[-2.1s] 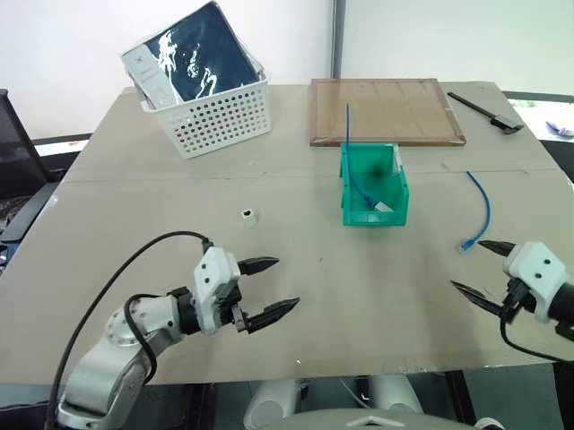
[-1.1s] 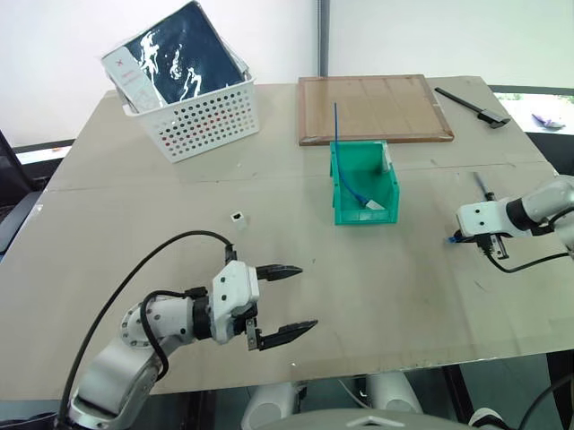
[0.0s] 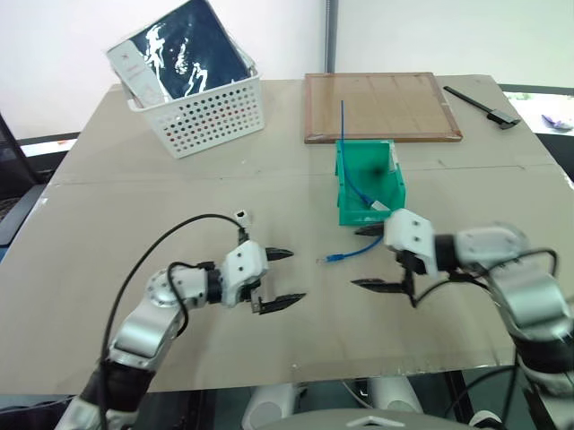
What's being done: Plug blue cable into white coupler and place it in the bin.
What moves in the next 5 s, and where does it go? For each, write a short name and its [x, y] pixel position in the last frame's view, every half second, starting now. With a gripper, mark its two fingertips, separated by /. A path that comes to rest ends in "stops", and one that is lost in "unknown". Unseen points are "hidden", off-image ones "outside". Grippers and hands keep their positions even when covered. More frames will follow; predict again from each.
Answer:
blue network cable: [359, 249] [361, 248] [361, 248] [384, 228] [408, 203] [429, 184] [436, 180] [431, 182] [423, 183] [422, 187] [429, 184]
white coupler: [242, 218] [246, 216] [248, 216] hidden hidden hidden hidden [239, 218] [239, 218] [239, 218] [252, 225]
left gripper: [294, 254]/[307, 294] [315, 244]/[325, 281] [334, 246]/[338, 267] [344, 237]/[345, 247] [355, 219]/[355, 229] [363, 203]/[362, 215] [368, 206]/[367, 219] [284, 193]/[300, 216] [246, 198]/[263, 220] [240, 209]/[255, 230] [255, 223]/[263, 232]
right gripper: [354, 232]/[351, 281] [425, 262]/[401, 308] [437, 276]/[406, 317] [415, 255]/[393, 285] [390, 228]/[377, 244] [368, 204]/[362, 210] [373, 204]/[368, 210] [372, 209]/[366, 214] [365, 211]/[360, 216] [364, 215]/[359, 219] [371, 221]/[366, 226]

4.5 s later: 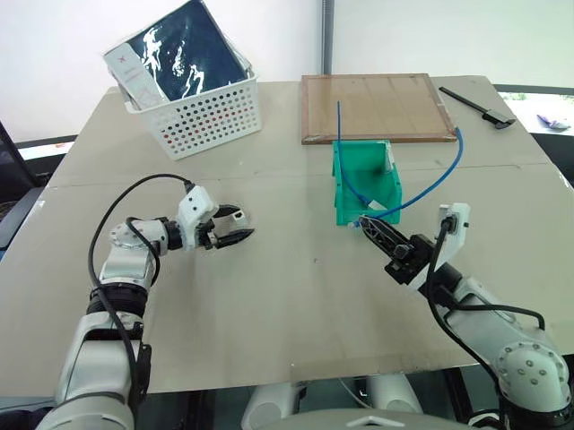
blue network cable: [422, 187] [429, 184] [333, 161] [306, 168] [298, 178] [292, 185] [282, 194] [274, 198] [270, 197] [287, 97] [338, 128]
white coupler: [239, 218] [252, 225] [315, 255] [316, 252] [316, 250] [316, 250] [317, 251] [315, 251] [315, 249] [348, 168] [380, 183]
left gripper: [240, 209]/[255, 230] [255, 223]/[263, 232] [318, 253]/[324, 264] [318, 249]/[324, 259] [318, 248]/[323, 258] [318, 248]/[323, 258] [319, 249]/[324, 259] [317, 249]/[323, 259] [317, 248]/[324, 257] [352, 171]/[359, 178] [387, 174]/[390, 180]
right gripper: [364, 215]/[359, 219] [371, 221]/[366, 226] [335, 225]/[332, 233] [317, 232]/[314, 240] [313, 234]/[310, 242] [314, 237]/[312, 245] [315, 238]/[313, 247] [309, 239]/[309, 248] [326, 177]/[317, 211] [430, 209]/[389, 242] [459, 224]/[413, 248]

